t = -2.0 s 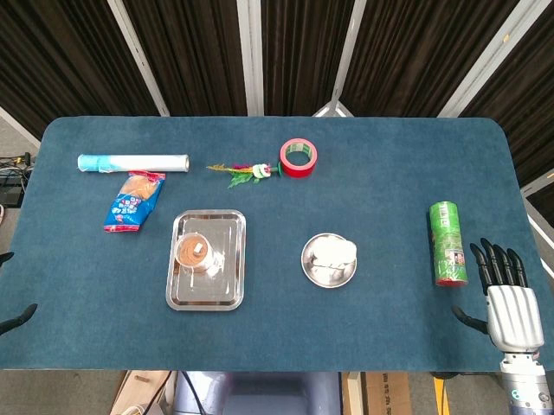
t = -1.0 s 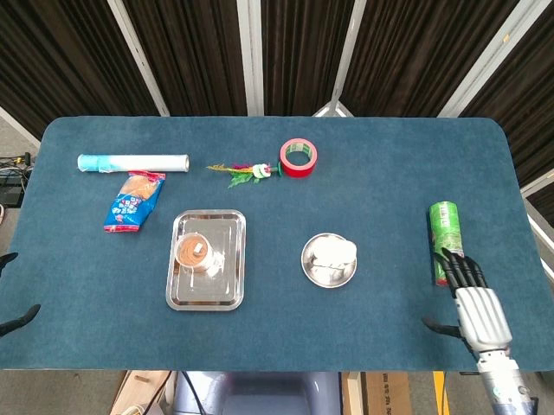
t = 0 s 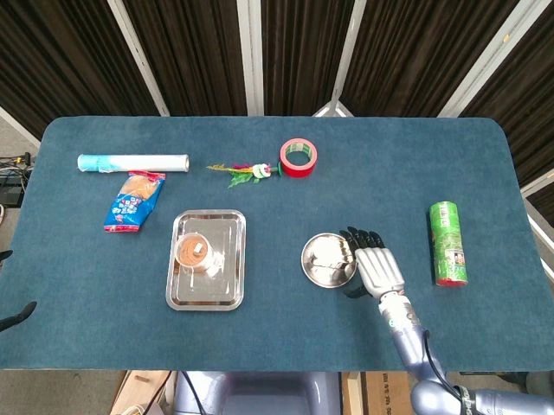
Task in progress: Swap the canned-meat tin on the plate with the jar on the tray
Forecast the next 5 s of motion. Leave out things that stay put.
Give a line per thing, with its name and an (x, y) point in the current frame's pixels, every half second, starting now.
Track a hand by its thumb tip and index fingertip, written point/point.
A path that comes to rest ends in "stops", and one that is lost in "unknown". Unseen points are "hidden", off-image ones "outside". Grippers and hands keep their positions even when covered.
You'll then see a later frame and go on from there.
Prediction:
rectangular canned-meat tin: (333, 254) (332, 256) (324, 249) (284, 248) (259, 245) (260, 237) (270, 233) stops
left robot hand: (36, 303)/(12, 252) (36, 302)/(12, 252) (34, 301)/(12, 253) (31, 300)/(9, 253) (25, 299)/(3, 253) (20, 298)/(0, 252) (22, 298)/(0, 252) (23, 297)/(0, 251) (40, 298)/(19, 249) (82, 278)/(69, 223) (152, 259)/(158, 201)
right robot hand: (345, 292)/(340, 232) (339, 277)/(335, 244) (328, 265)/(331, 233) (289, 263)/(287, 230) (265, 259)/(262, 226) (265, 251)/(261, 217) (274, 248)/(264, 205) (295, 246)/(285, 191) (370, 265)/(370, 201) (425, 308)/(435, 248) (432, 307)/(444, 246)

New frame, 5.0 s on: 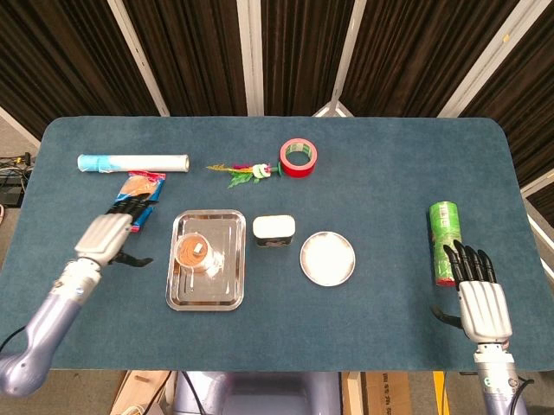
clear jar with brown contents: (194, 252) (194, 252) (194, 252) (197, 252) (237, 262) (275, 273) (271, 279) (273, 284) stops
left robot hand: (152, 259)/(158, 201) (187, 275)/(198, 221) (194, 277)/(207, 230) (197, 267)/(207, 230) (232, 281)/(250, 241) (273, 290)/(291, 253) (269, 297)/(289, 260) (270, 302)/(291, 264) (265, 304)/(292, 260) (277, 293)/(301, 243) (265, 255)/(280, 202)
right robot hand: (432, 307)/(444, 246) (434, 306)/(448, 245) (435, 305)/(450, 243) (435, 303)/(453, 242) (437, 303)/(457, 242) (443, 303)/(466, 239) stops

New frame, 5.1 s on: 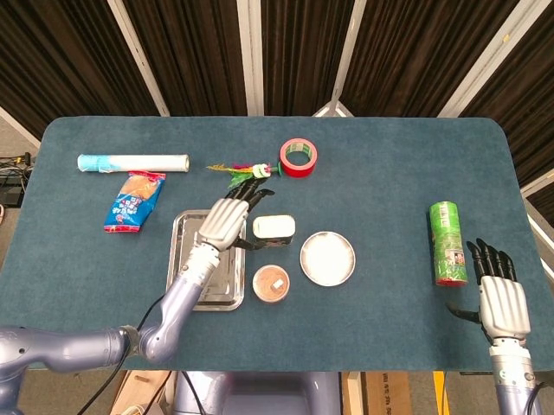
rectangular canned-meat tin: (274, 231) (274, 231) (274, 231) (275, 230) (256, 218) (222, 234) (212, 245) stops
left robot hand: (261, 246)/(274, 193) (258, 249)/(267, 201) (263, 249)/(269, 208) (266, 246)/(271, 214) (247, 238)/(251, 202) (217, 249)/(219, 218) (207, 260)/(210, 228) (200, 269)/(207, 223) (174, 259)/(179, 208) (86, 284)/(74, 233) (71, 288)/(51, 234)
right robot hand: (447, 304)/(467, 241) (445, 303)/(466, 242) (445, 304)/(465, 242) (445, 305)/(465, 242) (444, 305)/(465, 242) (441, 305)/(461, 243) (441, 304)/(461, 243) (442, 304)/(463, 243) (440, 306)/(460, 244) (392, 318)/(391, 252) (327, 328)/(306, 265)

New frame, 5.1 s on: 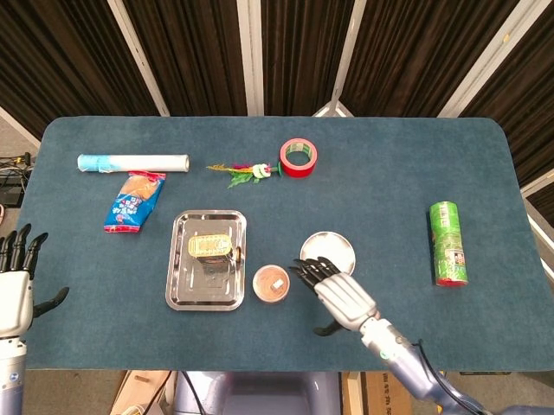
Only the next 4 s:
clear jar with brown contents: (271, 284) (271, 284) (271, 284) (271, 288) (280, 283) (310, 264) (329, 257) stops
left robot hand: (68, 289)/(47, 234) (68, 290)/(48, 233) (75, 287)/(60, 232) (74, 284)/(56, 229) (73, 284)/(53, 229) (72, 284)/(53, 229) (74, 284)/(55, 230) (76, 286)/(58, 232) (78, 291)/(62, 238)
right robot hand: (314, 329)/(289, 267) (287, 322)/(262, 262) (282, 316)/(258, 257) (275, 313)/(256, 264) (282, 304)/(267, 260) (309, 285)/(298, 243) (328, 277)/(319, 229) (348, 281)/(339, 223) (395, 285)/(398, 223)

